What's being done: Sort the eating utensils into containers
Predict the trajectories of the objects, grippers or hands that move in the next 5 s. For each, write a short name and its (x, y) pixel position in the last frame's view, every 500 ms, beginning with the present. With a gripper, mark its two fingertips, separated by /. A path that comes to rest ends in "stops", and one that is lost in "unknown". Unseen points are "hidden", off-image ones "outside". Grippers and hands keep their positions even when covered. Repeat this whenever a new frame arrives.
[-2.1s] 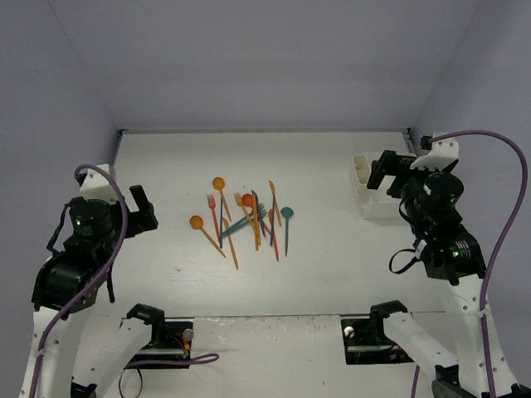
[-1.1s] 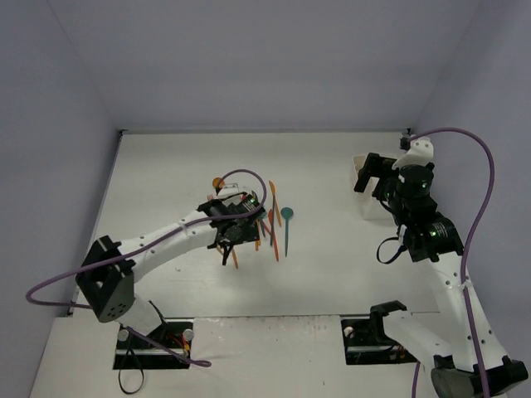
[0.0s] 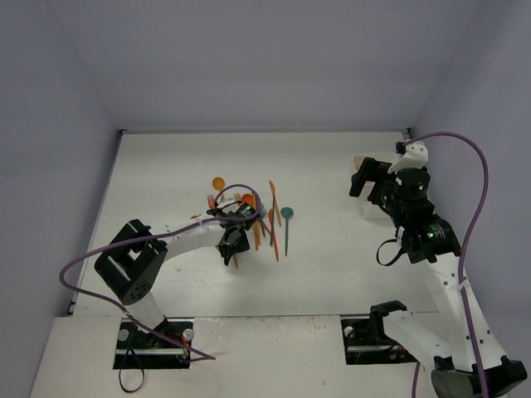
yellow-orange plastic knife: (231, 243) (228, 235) (223, 221) (231, 195) (267, 176) (278, 176) (298, 170) (346, 151) (411, 131) (417, 140) (415, 147)
robot's left gripper: (232, 252)/(239, 250) (229, 252)/(229, 252) (207, 246)/(207, 246) (222, 209)/(222, 209) (259, 202)/(259, 202) (269, 201)/(270, 201) (266, 197)/(278, 204) (224, 199)/(250, 203) (191, 209)/(221, 211) (189, 224)/(218, 227) (190, 225)/(219, 228)
robot's right gripper: (354, 176)/(386, 182) (353, 177)/(384, 182) (351, 177)/(382, 182) (317, 170)/(341, 170) (277, 174)/(297, 170) (279, 169)/(284, 168) (284, 165)/(284, 165) (361, 128)/(361, 128) (423, 114)/(423, 114) (421, 119)/(421, 119) (411, 135)/(413, 135)

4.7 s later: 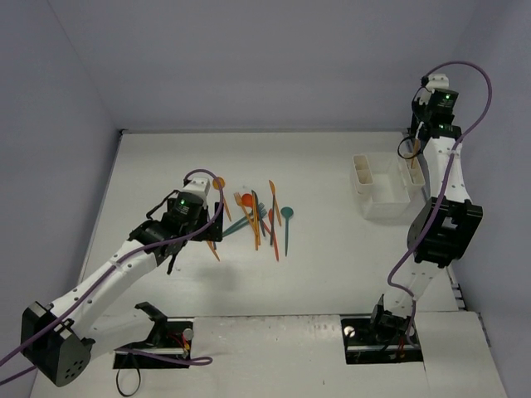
red-orange plastic knife: (274, 235) (274, 235) (274, 235) (274, 235) (274, 235) (274, 235) (272, 234) (271, 232) (289, 205) (301, 189) (314, 183)
robot's left gripper: (190, 225)/(219, 228) (192, 226)/(221, 229) (205, 223)/(233, 222) (238, 221)/(263, 220) (273, 240)/(285, 240) (273, 249)/(280, 249) (275, 248)/(276, 248) (265, 248)/(265, 248) (280, 228)/(280, 229) (293, 211)/(293, 211) (291, 209)/(297, 213)
robot's right gripper: (417, 125)/(417, 125) (405, 138)/(415, 139) (397, 122)/(417, 125) (383, 162)/(402, 168) (367, 187)/(384, 192) (360, 190)/(378, 194) (357, 191)/(375, 195) (350, 192)/(368, 195) (318, 181)/(335, 182) (293, 181)/(308, 182) (302, 178)/(302, 178)

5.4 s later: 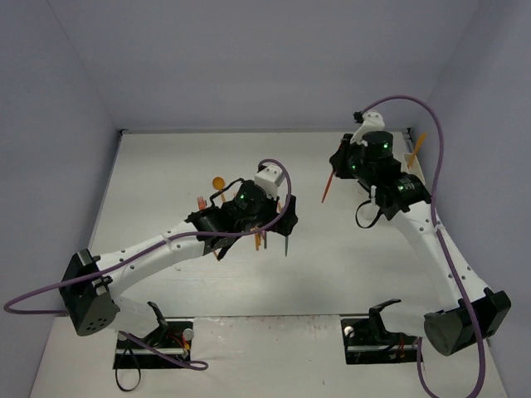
red-orange plastic knife: (331, 176) (393, 145) (420, 142) (417, 149) (415, 150) (413, 151) (412, 151) (412, 151) (412, 151) (412, 151) hidden
yellow-orange plastic knife: (277, 202) (277, 202) (277, 202) (277, 202) (277, 202) (277, 202) (277, 202) (277, 202) (278, 202) (272, 189) (326, 156)
robot's left gripper: (270, 208)/(294, 218) (202, 208)/(230, 208) (188, 212)/(217, 213) (189, 213)/(218, 213) (190, 213)/(219, 214) (196, 213)/(225, 212) (192, 218)/(221, 216) (182, 224)/(212, 222) (181, 228)/(211, 226) (180, 229)/(210, 227) (175, 227)/(206, 225)
robot's right gripper: (333, 159)/(333, 159) (431, 120)/(431, 120) (425, 130)/(425, 130) (421, 128)/(421, 128) (410, 142)/(418, 143) (349, 134)/(363, 132) (284, 185)/(294, 182) (276, 198)/(283, 196) (277, 198)/(280, 198) (272, 191)/(272, 191) (283, 136)/(283, 136)

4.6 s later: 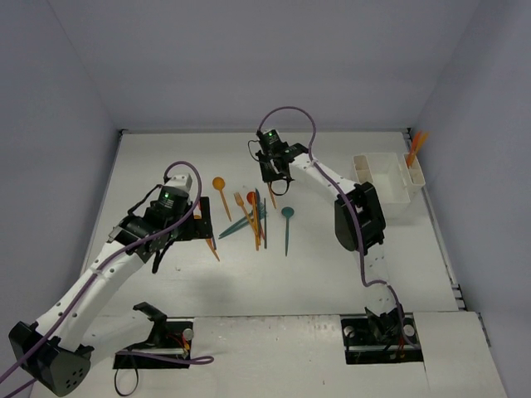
yellow-orange plastic knife: (270, 184) (347, 146) (418, 120) (420, 125) (418, 131) (415, 140) (411, 146) hidden (410, 148) stops
robot's left gripper: (179, 229)/(209, 227) (174, 227)/(205, 225) (173, 228)/(203, 229) (167, 222)/(197, 223) (169, 224)/(199, 225) (170, 224)/(200, 225) (171, 224)/(201, 226) (177, 226)/(206, 227) (235, 198)/(254, 199) (251, 208)/(256, 209) (256, 212)/(260, 213)
robot's right gripper: (267, 180)/(267, 180) (309, 122)/(309, 122) (418, 115)/(418, 115) (430, 116)/(430, 116) (418, 127)/(418, 127) (416, 136)/(416, 136) (410, 145)/(414, 146) (386, 126)/(396, 127) (372, 181)/(382, 184) (356, 197)/(366, 200) (352, 200)/(362, 203)

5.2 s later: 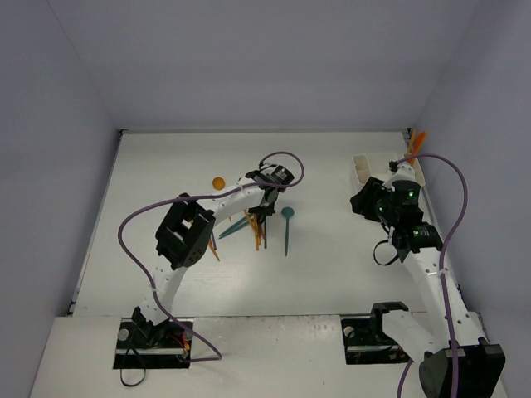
dark blue plastic knife: (258, 211) (258, 214) (256, 214) (254, 214) (253, 212) (260, 197) (283, 173) (289, 171) (289, 169) (290, 168) (338, 152)
robot's left gripper: (257, 213)/(261, 214) (258, 215)/(260, 215) (256, 215)/(257, 215) (254, 218)/(255, 218) (253, 219)/(253, 219) (256, 206)/(256, 206) (283, 185)/(283, 185) (287, 186)/(287, 186) (286, 182)/(286, 182) (289, 181)/(289, 181) (262, 178)/(282, 185)
robot's right gripper: (352, 200)/(362, 203) (352, 201)/(362, 204) (351, 202)/(362, 205) (350, 203)/(361, 206) (349, 205)/(360, 207) (332, 187)/(343, 187) (296, 167)/(306, 165) (282, 168)/(292, 168) (282, 170)/(289, 170) (285, 170)/(286, 170) (338, 145)/(338, 145)

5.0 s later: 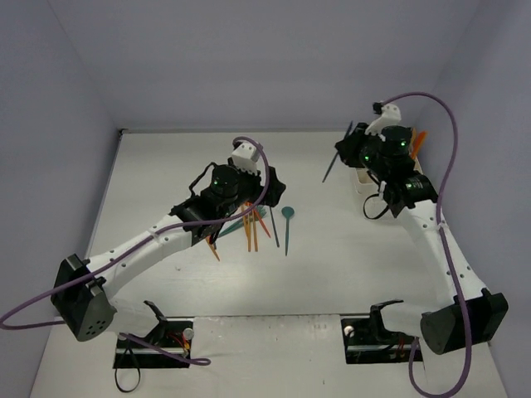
dark blue plastic knife: (338, 152) (421, 124) (419, 130) (416, 140) (413, 148) stops
teal plastic spoon: (287, 228) (287, 228) (287, 228) (287, 228) (287, 228) (287, 228) (286, 227) (281, 225) (346, 167) (440, 166) (429, 169)
robot's left gripper: (262, 178)/(282, 185) (192, 199)/(219, 197) (185, 210)/(212, 208) (187, 211)/(214, 210) (186, 211)/(214, 210) (181, 216)/(209, 218) (175, 225)/(203, 227) (173, 224)/(201, 226) stops
robot's right gripper: (338, 145)/(339, 145) (426, 114)/(426, 114) (419, 130)/(420, 130) (415, 139)/(417, 139) (386, 129)/(396, 130) (296, 197)/(307, 197) (285, 224)/(294, 224) (285, 217)/(285, 217) (355, 151)/(355, 151) (455, 147)/(456, 147) (439, 151)/(439, 151)

